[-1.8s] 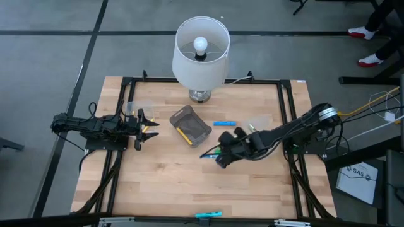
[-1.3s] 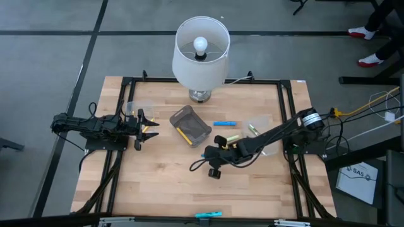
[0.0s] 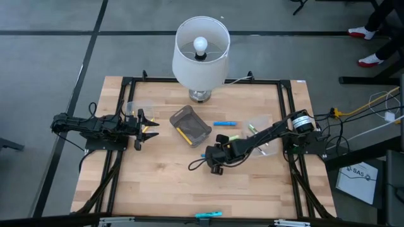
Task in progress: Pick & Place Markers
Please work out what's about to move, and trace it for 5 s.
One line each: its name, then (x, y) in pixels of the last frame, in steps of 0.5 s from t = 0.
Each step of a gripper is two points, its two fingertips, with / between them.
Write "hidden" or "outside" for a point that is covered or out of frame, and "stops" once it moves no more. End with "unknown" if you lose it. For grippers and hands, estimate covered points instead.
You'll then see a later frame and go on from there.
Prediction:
white marker with light blue cap: (214, 156) (212, 157) (211, 158) (209, 159) (203, 166) (211, 167) (220, 159) hidden hidden hidden hidden
white marker with dark blue cap: hidden hidden hidden (244, 183) (252, 194) (261, 202) (268, 207) (264, 205) (260, 202) (256, 199) (251, 192)
robot's right gripper: (211, 157)/(213, 152) (210, 158)/(210, 154) (210, 157)/(210, 156) (205, 161)/(205, 160) (199, 168)/(199, 167) (208, 168)/(208, 167) (216, 160)/(216, 159) (222, 153)/(222, 151) (236, 144)/(237, 143) (246, 135)/(246, 134) (250, 130)/(250, 129)

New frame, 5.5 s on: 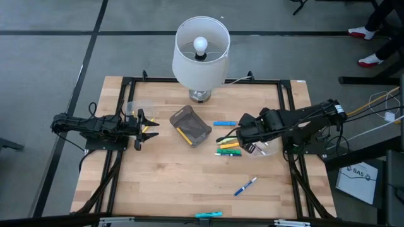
white marker with dark blue cap: (246, 187) (242, 182) (239, 177) (237, 173) (235, 170) stops
robot's right gripper: (250, 131)/(251, 130) (253, 131)/(254, 130) (260, 135)/(261, 134) (258, 135)/(259, 134) (256, 134)/(257, 133) (254, 133)/(256, 132) (254, 133)/(256, 132) (251, 134)/(255, 131) (244, 130)/(248, 128) (223, 137)/(225, 135) (204, 156)/(205, 153)

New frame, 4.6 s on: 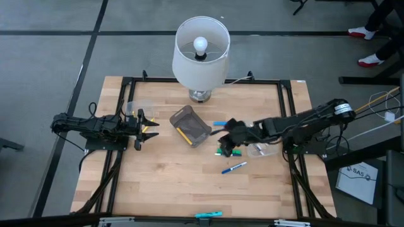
teal highlighter: (208, 214) (208, 214) (208, 214) (208, 214) (208, 214) (208, 214) (208, 214) (208, 214) (208, 213) (206, 209) (205, 205)
robot's right gripper: (218, 140)/(220, 138) (202, 162)/(203, 160) (205, 188)/(204, 185) (206, 197)/(205, 194) (205, 197)/(205, 194) (209, 211)/(209, 207) (217, 216)/(216, 212) (215, 218)/(214, 208) (215, 214)/(213, 204) (213, 206)/(211, 197) (212, 198)/(209, 189)

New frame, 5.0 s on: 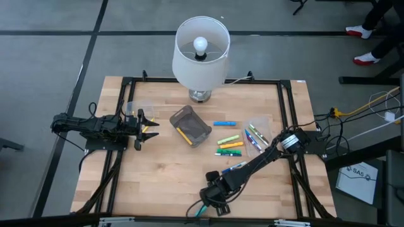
teal highlighter: (205, 206) (201, 203) (191, 198) (183, 194) (179, 191) (177, 189) (177, 187) (178, 187) (180, 187) (183, 181) (187, 173)
robot's right gripper: (212, 199)/(209, 190) (206, 189)/(203, 181) (200, 190)/(195, 182) (186, 195)/(180, 187) (179, 192)/(173, 185) (178, 190)/(177, 188) (177, 189)/(176, 186) (176, 189)/(175, 186) (180, 187)/(179, 184) (182, 181)/(182, 178) (189, 172)/(189, 168)

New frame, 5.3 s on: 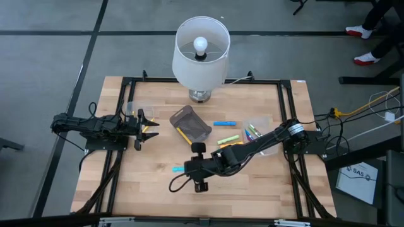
teal highlighter: (187, 168) (189, 153) (192, 140) (196, 132) (197, 128) (198, 125) (197, 122) (196, 122) (197, 122) (198, 122) (197, 126)
robot's right gripper: (187, 169)/(187, 165) (188, 152)/(189, 149) (191, 139)/(192, 136) (196, 131)/(198, 129) (198, 129)/(199, 127) (199, 122)/(200, 120) (196, 121)/(197, 119) (195, 122)/(196, 121) (196, 121)/(198, 119) stops

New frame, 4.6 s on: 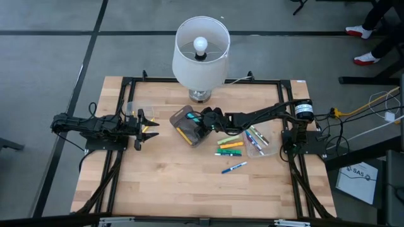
robot's right gripper: (196, 121)/(199, 119) (195, 121)/(199, 118) (192, 121)/(195, 117) (205, 130)/(205, 124) (216, 130)/(217, 124) (221, 128)/(221, 122) (221, 126)/(222, 117) (221, 125)/(221, 117) (221, 128)/(222, 120) (221, 128)/(222, 126) (221, 128)/(221, 126)

